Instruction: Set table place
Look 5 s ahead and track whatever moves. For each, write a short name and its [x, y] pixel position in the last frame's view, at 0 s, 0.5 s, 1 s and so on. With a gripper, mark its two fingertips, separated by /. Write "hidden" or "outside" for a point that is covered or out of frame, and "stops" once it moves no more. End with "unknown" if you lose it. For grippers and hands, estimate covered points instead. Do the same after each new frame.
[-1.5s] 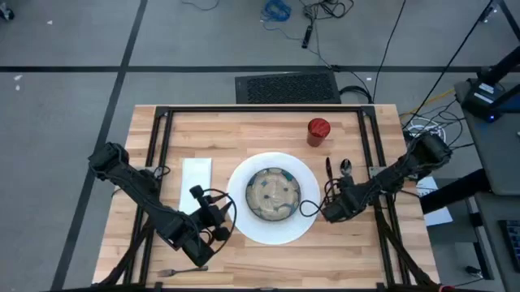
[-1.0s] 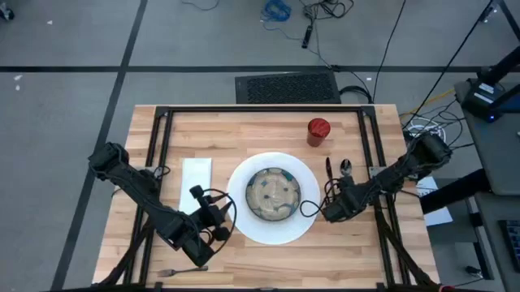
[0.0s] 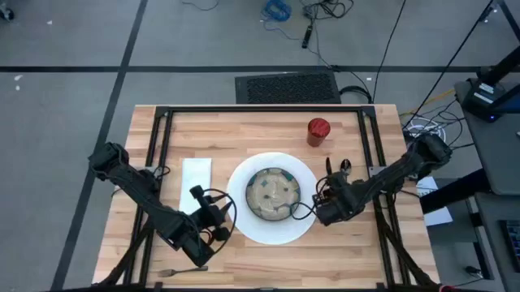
metal fork: [183, 271] [183, 271] [183, 271] [183, 271] [183, 271] [183, 271] [183, 271] [183, 271] [183, 267] [191, 254] [209, 240]
left gripper: [227, 195]/[232, 202] [227, 198]/[232, 205] [228, 201]/[232, 207] [215, 216]/[217, 224] [186, 226]/[188, 239] [177, 247]/[177, 261] [176, 258]/[176, 269] [175, 265]/[175, 272] [175, 266]/[175, 270] [183, 252]/[183, 256] [201, 237]/[200, 240]
right gripper: [332, 174]/[347, 170] [306, 190]/[313, 192] [280, 206]/[279, 213] [259, 218]/[256, 228] [247, 220]/[246, 234] [247, 236]/[248, 253] [247, 240]/[249, 257] [247, 239]/[248, 257] [246, 239]/[248, 256] [247, 234]/[247, 251] [245, 226]/[244, 242]

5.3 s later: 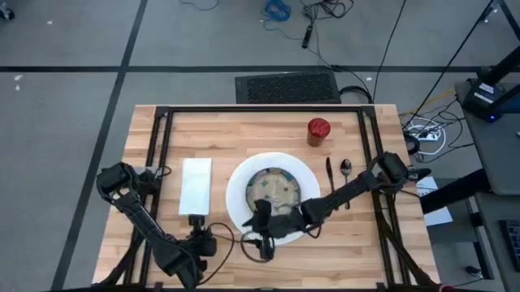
metal fork: [219, 237] [223, 230] [225, 228] [227, 226] [227, 226] [227, 226] [228, 228] [232, 238] [236, 245] stops
left gripper: [210, 233]/[210, 236] [215, 227]/[214, 230] [217, 226]/[216, 229] [218, 225]/[218, 227] [218, 225]/[218, 227] [218, 225]/[218, 227] [219, 227]/[219, 229] [223, 237]/[223, 240] [224, 243]/[224, 247] stops
right gripper: [242, 225]/[241, 241] [241, 231]/[242, 246] [240, 228]/[241, 239] [240, 224]/[240, 233] [239, 226]/[239, 231] [239, 227]/[239, 229] [238, 228]/[238, 231] [242, 238]/[242, 240] [247, 244]/[247, 247] stops

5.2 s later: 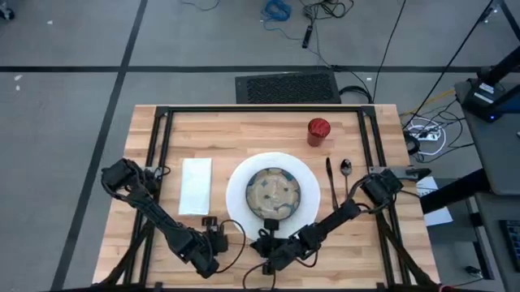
metal fork: [238, 244] [238, 238] [245, 230] [247, 227] [248, 225] [249, 223] [251, 226] [250, 229] [250, 231] [251, 238] [250, 251]
left gripper: [227, 243]/[227, 246] [226, 234]/[225, 237] [228, 222]/[228, 224] [231, 218]/[231, 220] [233, 216]/[234, 219] [235, 215]/[236, 217] [236, 217]/[237, 219] [236, 217]/[237, 219] [236, 218]/[238, 221] [234, 218]/[236, 221] [224, 214]/[226, 218]
right gripper: [249, 244]/[249, 247] [247, 237]/[247, 248] [244, 241]/[245, 253] [241, 235]/[243, 246] [238, 227]/[241, 234] [235, 218]/[239, 223] [232, 221]/[235, 224] [232, 221]/[235, 223] [234, 223]/[236, 226] [235, 229]/[237, 232] [234, 243]/[236, 245]

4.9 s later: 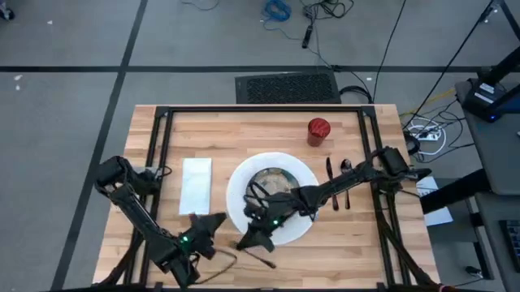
metal fork: [252, 255] [237, 225] [237, 228] [238, 235] [238, 236] [237, 234] [235, 229] [232, 226] [210, 201] [195, 189] [192, 186]
left gripper: [224, 213]/[227, 216] [221, 225]/[223, 233] [218, 224]/[220, 240] [237, 228]/[239, 246] [242, 223]/[243, 241] [244, 221]/[243, 235] [242, 224]/[241, 230] [238, 225]/[238, 228] [214, 197]/[215, 200] [196, 187]/[198, 188] [191, 182]/[194, 183]
right gripper: [236, 247]/[237, 249] [226, 217]/[227, 220] [235, 223]/[236, 226] [236, 232]/[237, 234] [236, 233]/[237, 235] [235, 231]/[236, 234] [233, 226]/[234, 229] [232, 222]/[233, 228] [242, 214]/[244, 234] [244, 228]/[244, 246] [244, 231]/[244, 248]

